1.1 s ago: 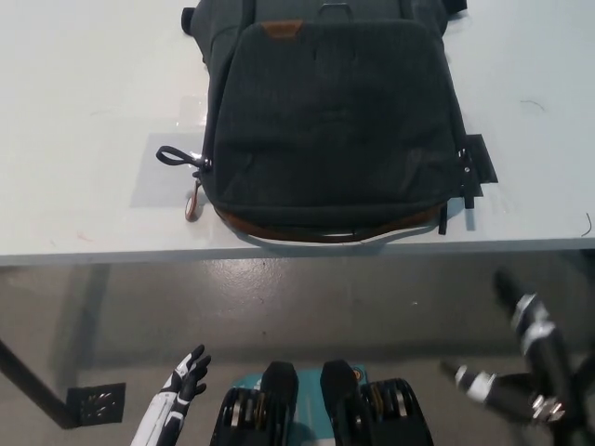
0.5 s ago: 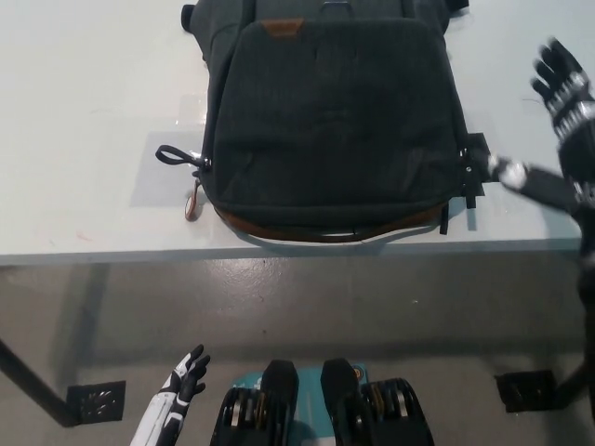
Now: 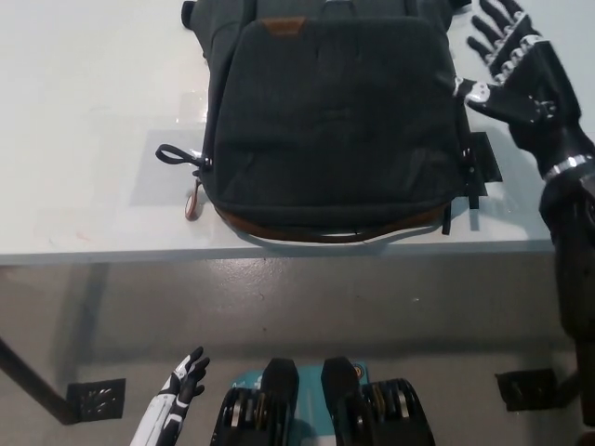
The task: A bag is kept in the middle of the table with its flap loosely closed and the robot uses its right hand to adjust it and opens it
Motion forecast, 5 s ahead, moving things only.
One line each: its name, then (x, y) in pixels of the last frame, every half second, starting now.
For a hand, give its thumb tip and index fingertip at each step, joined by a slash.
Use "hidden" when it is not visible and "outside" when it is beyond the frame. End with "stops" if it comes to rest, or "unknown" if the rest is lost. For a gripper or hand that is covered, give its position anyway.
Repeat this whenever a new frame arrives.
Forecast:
dark grey backpack with flap: (330, 110) (327, 110) (322, 110) (322, 111) (327, 114) (336, 137) (326, 194) stops
left robot hand: (204, 388)/(208, 360) (204, 389)/(210, 361) (206, 387)/(211, 359) (206, 380)/(211, 352) (206, 376)/(212, 348) (206, 373)/(212, 344) (206, 353)/(212, 320) (206, 332)/(214, 300) (205, 328)/(212, 295) (203, 325)/(210, 294) (196, 322)/(202, 295)
right robot hand: (437, 79)/(496, 0) (398, 81)/(431, 7) (390, 88)/(413, 23) (400, 83)/(414, 37) (419, 110)/(430, 70) (416, 238)/(426, 188) (364, 421)/(378, 317) (408, 442)/(408, 344) (460, 420)/(480, 325) (465, 388)/(518, 307) (430, 385)/(483, 303)

